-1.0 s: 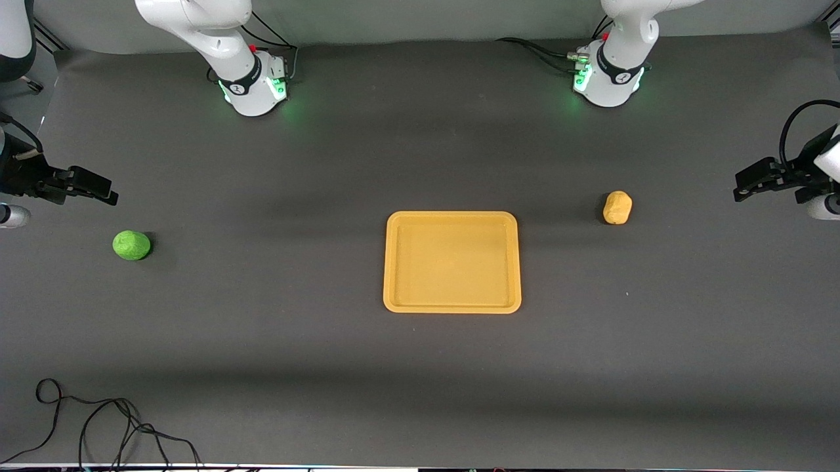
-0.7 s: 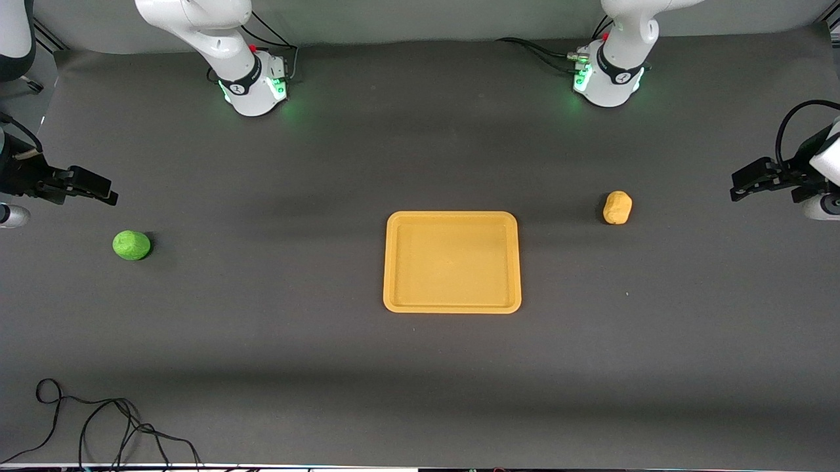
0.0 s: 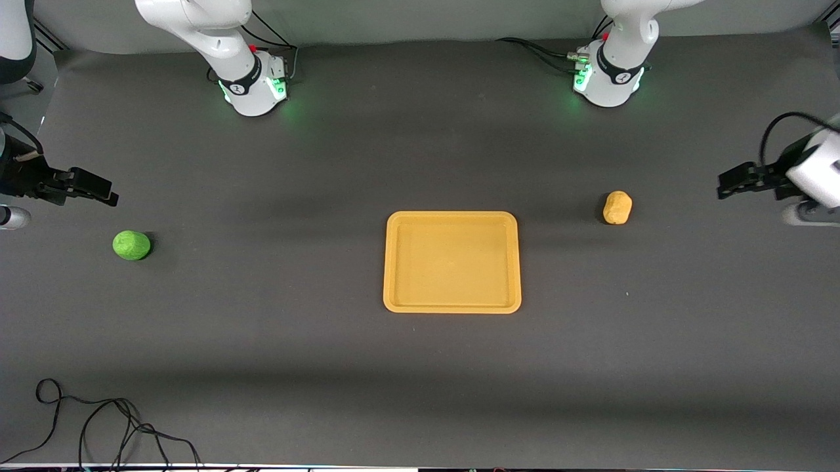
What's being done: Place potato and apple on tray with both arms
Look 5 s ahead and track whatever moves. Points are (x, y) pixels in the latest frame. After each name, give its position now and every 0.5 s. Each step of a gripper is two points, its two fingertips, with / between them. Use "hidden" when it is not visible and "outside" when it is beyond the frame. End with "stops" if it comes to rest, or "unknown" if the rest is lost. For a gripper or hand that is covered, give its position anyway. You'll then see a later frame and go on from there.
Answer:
yellow potato: (617, 207) (617, 207) (617, 207) (612, 206) (563, 227) (531, 242) (500, 256) (494, 258) stops
green apple: (131, 245) (131, 245) (131, 245) (131, 245) (131, 245) (131, 245) (131, 245) (131, 245) (118, 254) (57, 257) (178, 255)
robot's left gripper: (720, 194)/(772, 195) (653, 205)/(695, 209) (611, 204)/(642, 216) (600, 205)/(622, 213) (558, 226)/(580, 229) (495, 254)/(516, 255) (483, 261)/(510, 261) (499, 252)/(536, 251) (627, 232)/(675, 231) (701, 197)/(756, 199) (720, 192)/(775, 192)
robot's right gripper: (67, 200)/(115, 201) (68, 201)/(116, 203) (69, 203)/(117, 204) (10, 203)/(56, 204) outside/(34, 194) (65, 219)/(101, 219) (103, 245)/(136, 242) (110, 249)/(141, 246) (109, 259)/(130, 255) (30, 266)/(59, 260) (116, 277)/(148, 273)

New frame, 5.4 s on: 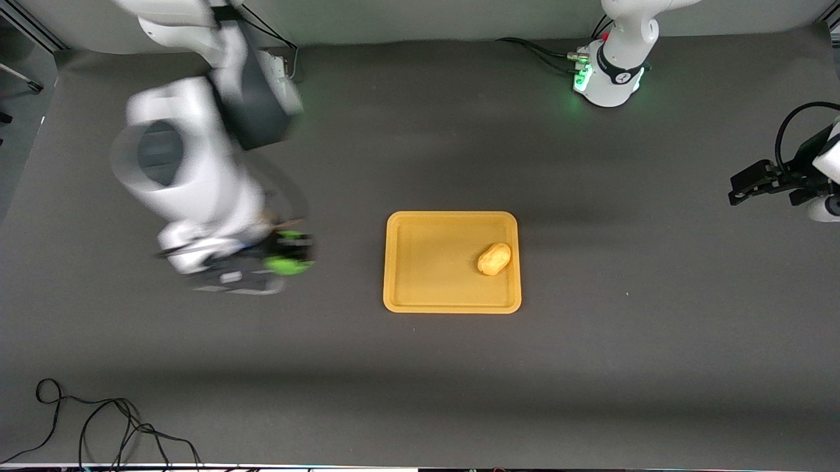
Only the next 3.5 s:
green apple: (287, 253) (392, 246) (448, 252) (444, 265) stops
robot's right gripper: (267, 259)/(299, 261) (434, 227)/(460, 235) (432, 256)/(455, 264) (429, 264)/(453, 272) (409, 236)/(448, 250) (300, 201)/(349, 213) (121, 207)/(169, 212) (64, 204)/(110, 207)

